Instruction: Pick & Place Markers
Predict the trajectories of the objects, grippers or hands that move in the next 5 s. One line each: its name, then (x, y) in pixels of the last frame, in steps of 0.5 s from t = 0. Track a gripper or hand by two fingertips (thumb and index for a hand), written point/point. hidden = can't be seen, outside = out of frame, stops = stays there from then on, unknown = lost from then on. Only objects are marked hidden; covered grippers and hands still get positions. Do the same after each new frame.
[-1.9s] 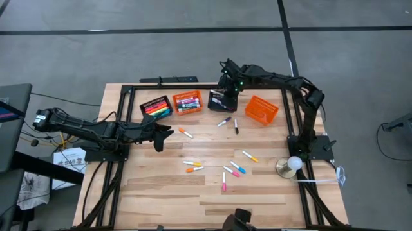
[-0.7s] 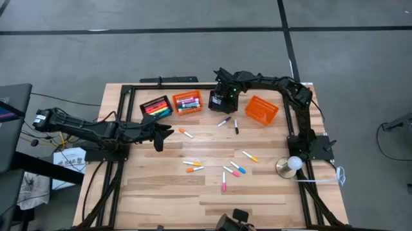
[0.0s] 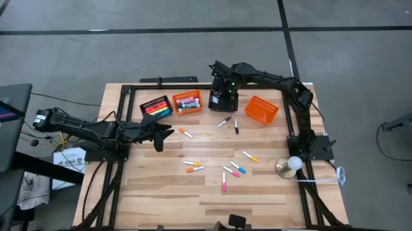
robot's right gripper: (222, 103)/(223, 98) (226, 120)/(227, 116) (232, 137)/(232, 132) (242, 149)/(244, 145) (242, 151)/(244, 146) (242, 148)/(243, 143) (242, 150)/(245, 144) (248, 156)/(252, 148) (250, 158)/(254, 150) (249, 156)/(254, 149) (251, 154)/(254, 149)

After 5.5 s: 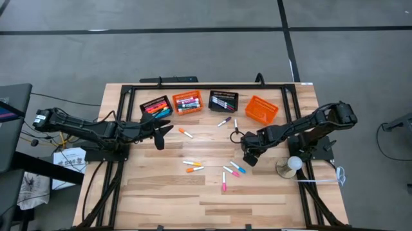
white marker with yellow cap: hidden hidden hidden (249, 137) (251, 134) (258, 124) hidden hidden hidden hidden hidden
robot's right gripper: (253, 152)/(253, 151) (252, 155)/(253, 155) (252, 154)/(253, 153) (247, 144)/(247, 143) (252, 135)/(252, 134) (257, 129)/(258, 128) (261, 115)/(261, 114) (263, 109)/(263, 108) (264, 107)/(265, 106) (266, 111)/(267, 110) (265, 113)/(266, 112)

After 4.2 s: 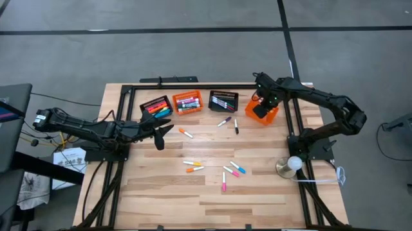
robot's left gripper: (172, 120)/(174, 125) (172, 120)/(174, 125) (172, 120)/(174, 125) (172, 120)/(174, 125) (172, 120)/(174, 125) (172, 120)/(174, 125) (172, 120)/(174, 125) (172, 121)/(174, 126) (167, 127)/(168, 132) stops
robot's right gripper: (265, 107)/(266, 106) (265, 112)/(266, 111) (264, 113)/(265, 112) (264, 113)/(265, 112) (264, 113)/(265, 112) (262, 115)/(266, 111) (252, 114)/(255, 111) (246, 141)/(248, 137) (236, 161)/(238, 158) (235, 170)/(236, 166) (235, 170)/(236, 166)

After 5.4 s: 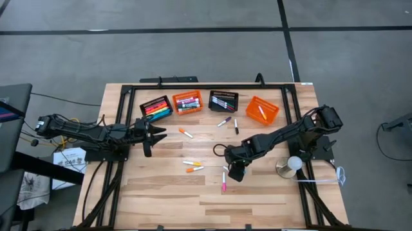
white marker with blue cap: (238, 167) (238, 167) hidden hidden hidden (240, 166) (239, 162) (238, 157) (239, 154) (245, 147) (257, 132)
robot's right gripper: (234, 169)/(236, 165) (236, 168)/(237, 165) (237, 168)/(239, 165) (236, 168)/(238, 165) (237, 168)/(238, 165) (238, 164)/(238, 164) (237, 164)/(238, 163) (236, 158)/(236, 157) (235, 153)/(236, 152) (238, 150)/(239, 149) (253, 132)/(254, 131)

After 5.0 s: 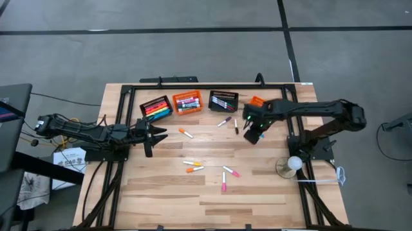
white marker with blue cap: (257, 132) (263, 110) (263, 110) (262, 111) (262, 112) (261, 113) hidden hidden hidden (259, 114) (259, 114)
human hand on the right: outside outside outside outside outside outside outside (66, 30)/(62, 32) (149, 20)/(146, 23) (203, 18)/(199, 21) (272, 23)/(268, 26)
robot's right gripper: (253, 132)/(254, 131) (261, 110)/(261, 110) (260, 110)/(261, 109) (260, 110)/(261, 109) (258, 110)/(260, 108) (255, 105)/(257, 103) (243, 113)/(244, 110) (234, 125)/(236, 123) (233, 126)/(236, 124) (233, 126)/(239, 123) (234, 125)/(239, 122)

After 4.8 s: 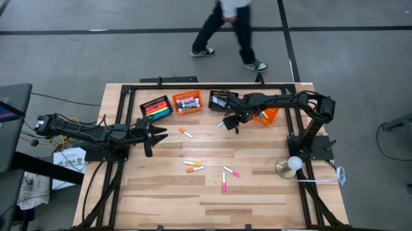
white marker with black cap: (236, 126) (236, 126) (236, 126) (236, 126) (236, 126) (236, 127) (237, 128) (238, 131) (241, 129) (248, 118) (256, 108)
human hand on the right: (236, 21)/(232, 23) (309, 30)/(305, 32) (320, 49)/(315, 51) (351, 86)/(346, 86) (384, 158)/(379, 156) (390, 193)/(386, 189) outside outside outside outside outside
robot's right gripper: (234, 124)/(240, 121) (233, 124)/(239, 121) (234, 126)/(240, 124) (233, 122)/(239, 121) (233, 127)/(239, 125) (235, 128)/(239, 127) (235, 132)/(236, 131) (236, 133)/(237, 132) (233, 138)/(234, 136) (241, 125)/(242, 123) (255, 108)/(256, 107)

